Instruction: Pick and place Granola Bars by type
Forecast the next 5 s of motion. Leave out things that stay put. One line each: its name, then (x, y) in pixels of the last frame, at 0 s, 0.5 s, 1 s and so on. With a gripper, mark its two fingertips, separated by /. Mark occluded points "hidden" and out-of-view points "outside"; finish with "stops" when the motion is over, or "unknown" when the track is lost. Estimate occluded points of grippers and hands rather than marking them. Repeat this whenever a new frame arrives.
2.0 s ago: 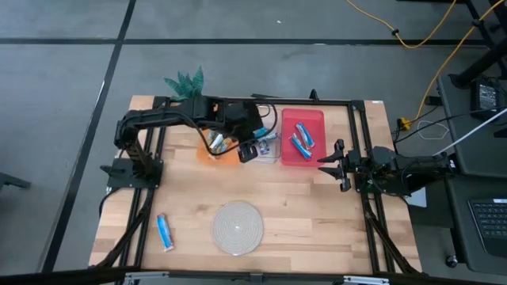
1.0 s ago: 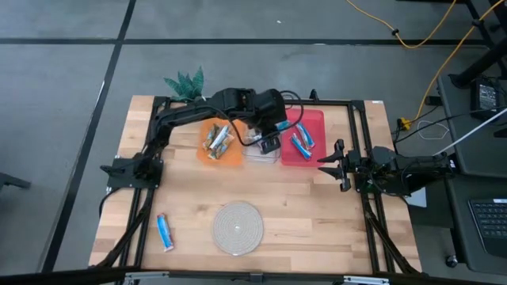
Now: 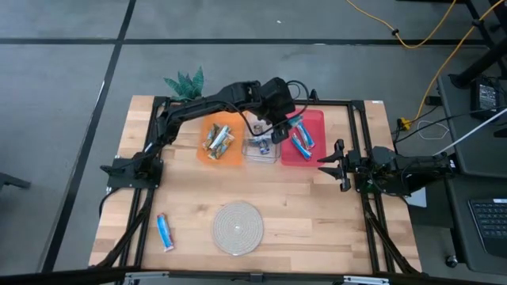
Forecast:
blue granola bar: (291, 124) (299, 130) (301, 127) (302, 134) (301, 137) (299, 139) (299, 141) (301, 143) stops
robot's left gripper: (290, 124)/(291, 126) (300, 132)/(301, 134) (302, 129)/(302, 131) (304, 134)/(304, 136) (302, 137)/(302, 138) (299, 143)/(300, 144) (299, 143)/(300, 146) (300, 140)/(301, 147) (301, 130)/(302, 138) (284, 136)/(285, 145) (262, 153)/(261, 162)

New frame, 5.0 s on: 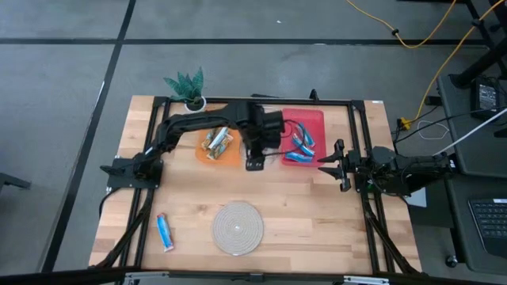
robot's left gripper: (262, 153)/(261, 162) (250, 160)/(249, 171) (215, 154)/(217, 165) (187, 182)/(190, 193) (175, 204)/(179, 213) (170, 221)/(176, 228) (165, 232)/(173, 239) (162, 232)/(173, 242) (160, 232)/(172, 242) (164, 237)/(167, 240) (164, 240)/(166, 243)

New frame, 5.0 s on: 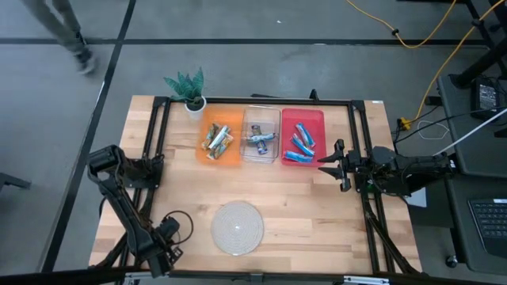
blue granola bar: hidden hidden hidden hidden hidden hidden hidden hidden (266, 132) (282, 135) (294, 137)
robot's left gripper: (164, 240)/(166, 243) (167, 238)/(170, 241) (187, 234)/(189, 237) (208, 227)/(209, 231) (227, 210)/(228, 213) (242, 186)/(243, 190) (249, 160)/(250, 164) (261, 143)/(262, 146) (267, 138)/(268, 141) (291, 134)/(292, 137) (298, 140)/(299, 142)

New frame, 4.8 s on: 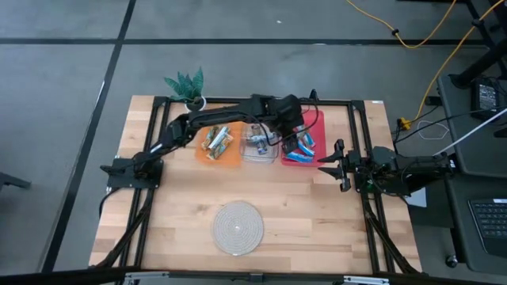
blue granola bar: (292, 136) (296, 139) (299, 142) (299, 146) stops
robot's left gripper: (297, 138)/(298, 140) (305, 140)/(305, 143) (302, 142)/(303, 145) (300, 144)/(300, 148) (295, 149)/(296, 155) (281, 130)/(281, 137) (235, 121)/(234, 132) (207, 133)/(207, 143) (204, 144)/(204, 152) (206, 152)/(207, 160) (204, 158)/(203, 167)

